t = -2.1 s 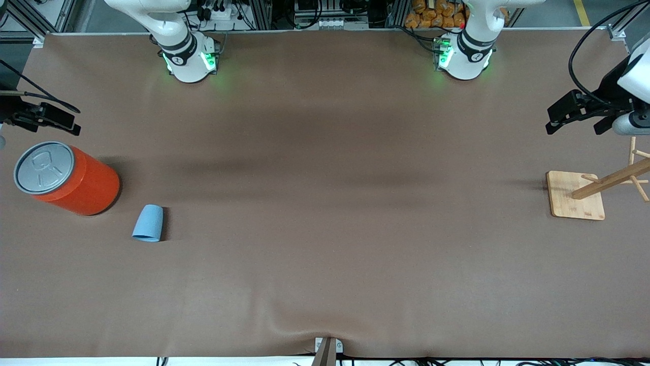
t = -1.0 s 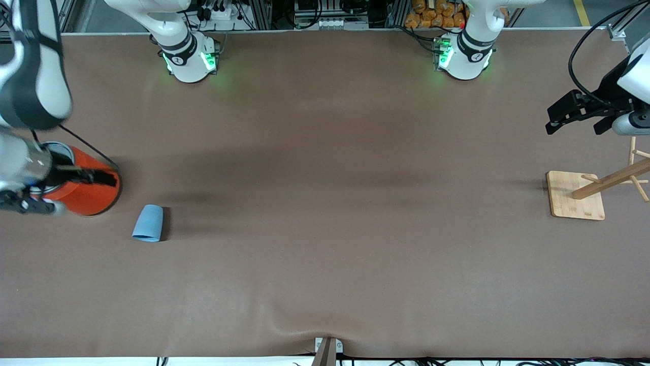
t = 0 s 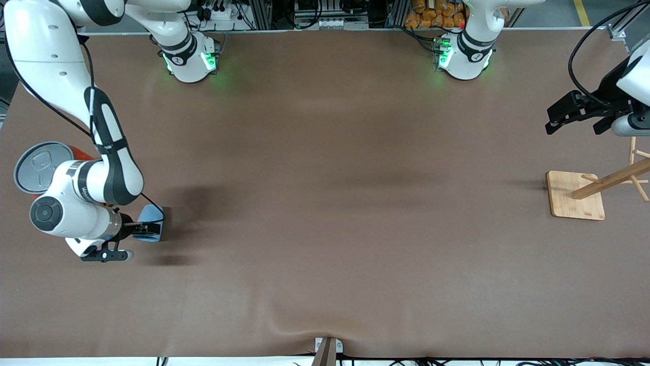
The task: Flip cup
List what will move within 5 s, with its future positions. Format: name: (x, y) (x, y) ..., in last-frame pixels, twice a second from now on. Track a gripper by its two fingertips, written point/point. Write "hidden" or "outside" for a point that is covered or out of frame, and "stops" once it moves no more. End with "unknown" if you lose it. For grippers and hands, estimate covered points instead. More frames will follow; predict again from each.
light blue cup: (148, 224) (174, 228) (200, 232) (226, 236) (268, 223) (305, 213) (304, 222) stops
robot's left gripper: (549, 131)/(593, 130) (549, 131)/(593, 130) (550, 132)/(593, 131) (549, 132)/(593, 131) (549, 133)/(593, 132) (543, 134)/(586, 133) (535, 134)/(577, 133) (510, 140)/(550, 141) (467, 161)/(496, 164) (408, 180)/(432, 186) (372, 196)/(391, 203)
robot's right gripper: (129, 232)/(156, 231) (135, 229)/(160, 227) (140, 237)/(161, 226) (213, 245)/(226, 222) (297, 220)/(298, 198) (305, 223)/(304, 198) (266, 213)/(273, 183) (139, 200)/(174, 175) (47, 148)/(94, 142) (38, 125)/(81, 128) (31, 121)/(74, 124)

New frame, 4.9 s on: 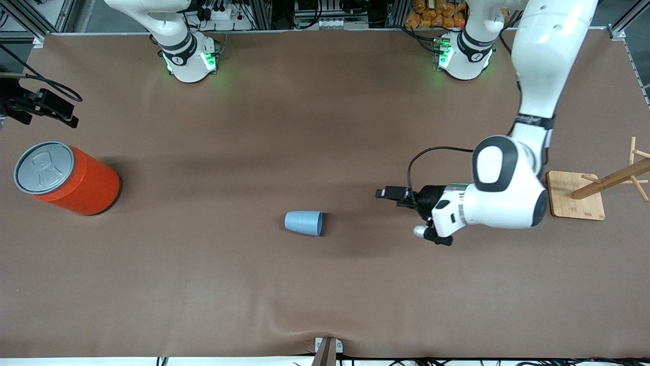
light blue cup: (304, 223) (304, 217) (305, 209) (305, 200) (305, 199) (306, 200) (306, 203) (306, 205) (308, 206) (320, 204) (389, 210)
robot's left gripper: (377, 194)/(396, 202) (341, 205)/(357, 213) (334, 213)/(350, 221) (314, 201)/(328, 207) (316, 192)/(331, 196) (310, 189)/(323, 193) (308, 193)/(319, 198) (302, 196)/(308, 199) (308, 203)/(309, 203) (308, 196)/(309, 197) (381, 202)/(383, 203)
robot's right gripper: (31, 121)/(75, 124) (27, 120)/(70, 124) (26, 119)/(69, 123) (19, 114)/(62, 119) (18, 114)/(61, 118) (14, 114)/(57, 119) (14, 114)/(57, 119) (12, 113)/(55, 119) (12, 113)/(55, 119) (12, 113)/(54, 119) (7, 109)/(50, 114)

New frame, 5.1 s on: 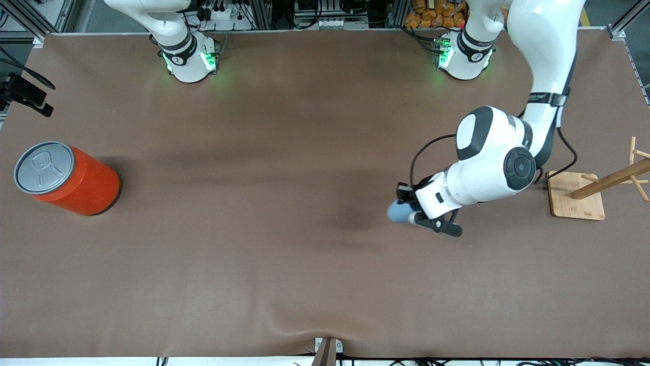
light blue cup: (402, 211) (466, 211) (481, 209) (483, 207) (485, 205) stops
robot's left gripper: (395, 201)/(397, 202) (463, 201)/(465, 201) (477, 198)/(479, 199) (472, 196)/(482, 198) (475, 198)/(506, 202) (491, 198)/(529, 203) (518, 190)/(561, 194) (534, 169)/(579, 171) (554, 113)/(600, 113) (545, 122)/(591, 124) (555, 129)/(603, 129)
robot's right gripper: (6, 108)/(50, 113) outside/(42, 112) (4, 104)/(47, 109) (16, 106)/(58, 110) (33, 115)/(74, 118) (36, 109)/(75, 113) (31, 106)/(71, 110) (32, 106)/(72, 110) (33, 106)/(72, 110) (30, 102)/(70, 106) (30, 101)/(70, 104)

